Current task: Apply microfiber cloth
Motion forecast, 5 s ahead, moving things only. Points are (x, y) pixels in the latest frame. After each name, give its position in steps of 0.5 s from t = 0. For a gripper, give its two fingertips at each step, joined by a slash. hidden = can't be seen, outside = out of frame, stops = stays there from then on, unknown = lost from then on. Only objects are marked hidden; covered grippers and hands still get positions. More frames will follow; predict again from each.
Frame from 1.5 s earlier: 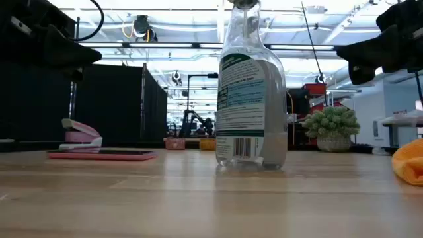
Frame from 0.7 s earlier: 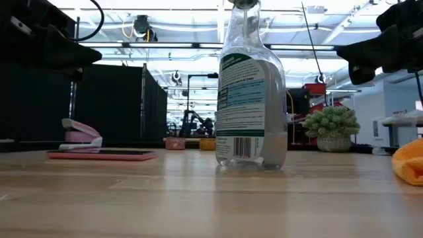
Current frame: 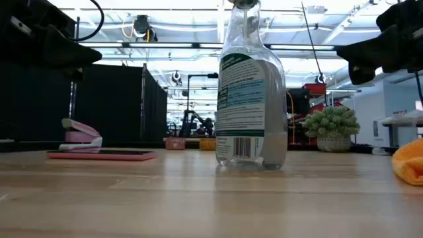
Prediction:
clear spray bottle with green label: (251, 83) (251, 83) (251, 83) (251, 83) (251, 83) (251, 83) (251, 83) (251, 83) (251, 83) (263, 81) (280, 80)
left gripper: (101, 55)/(100, 58) (102, 54)/(101, 57) (103, 52)/(101, 56) (102, 45)/(95, 57) (91, 45)/(60, 87) (91, 64)/(67, 115) (84, 86)/(60, 139) (81, 92)/(57, 147) (83, 91)/(56, 149) stops
right gripper: (336, 50)/(337, 54) (336, 50)/(337, 54) (336, 50)/(337, 54) (336, 50)/(337, 54) (335, 51)/(336, 55) (329, 54)/(330, 58) (309, 40)/(310, 44) (264, 56)/(267, 59) (234, 90)/(236, 93) (200, 116)/(203, 118) (176, 133)/(178, 136)

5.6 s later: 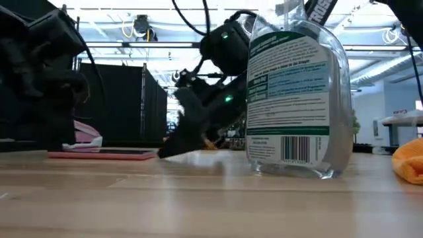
smartphone in pink case: (101, 155) (105, 144) (108, 133) (114, 124) (134, 99) (154, 79) (190, 78) (220, 79) (212, 69) (208, 64) (199, 62)
clear spray bottle with green label: (297, 79) (297, 79) (297, 79) (297, 79) (297, 79) (297, 79) (297, 79) (296, 79) (290, 76) (279, 74) (282, 73)
left gripper: (85, 97)/(56, 150) (96, 104)/(72, 140) (107, 112)/(89, 130) (116, 116)/(106, 124) (131, 91)/(124, 96) (150, 72)/(145, 77) (186, 70)/(180, 76) (217, 69)/(210, 76) (212, 55)/(204, 63) (206, 50)/(199, 58) (193, 45)/(186, 53)
right gripper: (158, 154)/(161, 157) (151, 154)/(154, 158) (144, 155)/(147, 159) (139, 147)/(143, 151) outside outside outside (332, 50)/(338, 56) (346, 47)/(353, 54) (328, 75)/(333, 94) (315, 66)/(328, 87)

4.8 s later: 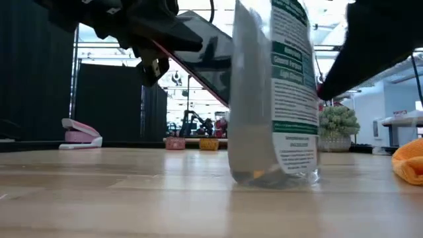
smartphone in pink case: (204, 61) (192, 63) (182, 54) (175, 18) (183, 14) (184, 14) (190, 11) (194, 17) (194, 17) (202, 8) (221, 1)
clear spray bottle with green label: (273, 73) (295, 73) (295, 73) (295, 73) (295, 73) (295, 73) (295, 73) (295, 73) (295, 73) (293, 73) (286, 73)
left gripper: (202, 46)/(194, 54) (179, 45)/(172, 53) (167, 35)/(161, 43) (165, 8)/(159, 16) (175, 6)/(168, 14) (177, 7)/(171, 15) (184, 7)/(178, 15) (188, 13)/(182, 20) (188, 12)/(182, 20) (196, 5)/(190, 13) (211, 0)/(207, 1)
right gripper: (309, 79)/(320, 97) (324, 45)/(340, 71) (305, 34)/(331, 54) outside outside outside outside outside outside outside outside

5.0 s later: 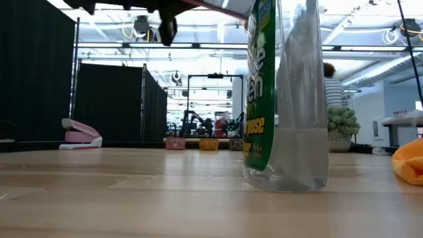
smartphone in pink case: (221, 1) hidden hidden hidden hidden hidden hidden hidden hidden (245, 0) (228, 1)
clear spray bottle with green label: (286, 73) (286, 72) (286, 72) (285, 72) (288, 70) (286, 71) (283, 72) (280, 74) (279, 72) (333, 64) (371, 47)
left gripper: (211, 0)/(207, 1) (227, 0)/(222, 1) (242, 0)/(237, 0) (248, 0)/(243, 0) (248, 0)/(243, 0) (248, 0)/(243, 0) (248, 0)/(243, 0) (248, 0)/(243, 0) (245, 0)/(240, 0) (229, 0)/(224, 0) (210, 0)/(205, 0)

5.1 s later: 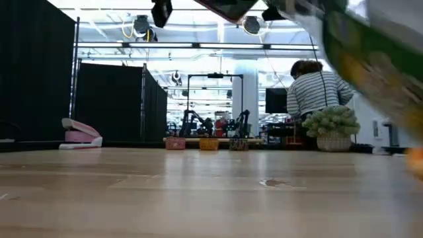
smartphone in pink case: (221, 1) (206, 2) (208, 17) (225, 33) hidden hidden hidden hidden hidden (243, 2) hidden
clear spray bottle with green label: (373, 43) (337, 163) stops
orange microfiber cloth: (414, 162) hidden hidden hidden hidden hidden (260, 29) (258, 13) (275, 23) hidden (273, 18)
left gripper: (206, 0)/(200, 0) (194, 0)/(188, 0) (199, 8)/(193, 14) (215, 19)/(209, 26) (221, 11)/(215, 16) (228, 4)/(222, 6) (231, 0)/(226, 0) (229, 0)/(223, 0) (226, 0)/(221, 0) stops
right gripper: (262, 17)/(268, 0) (275, 23)/(284, 0) outside outside outside outside (260, 13)/(263, 8) outside outside outside outside

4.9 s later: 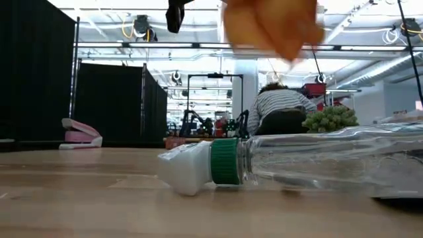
orange microfiber cloth: (272, 18) (274, 19) (275, 21) (278, 23) (290, 27) (301, 31) (291, 30) (266, 25) (228, 0) (280, 37) (332, 75)
left gripper: (223, 0)/(218, 0) (223, 0)/(218, 0) (223, 0)/(218, 0) (223, 0)/(218, 0) (223, 0)/(217, 0) (222, 0)/(217, 0) (222, 0)/(217, 0) (222, 0)/(217, 0) (221, 0)/(216, 0) (218, 0)/(212, 0) (214, 0)/(208, 1)

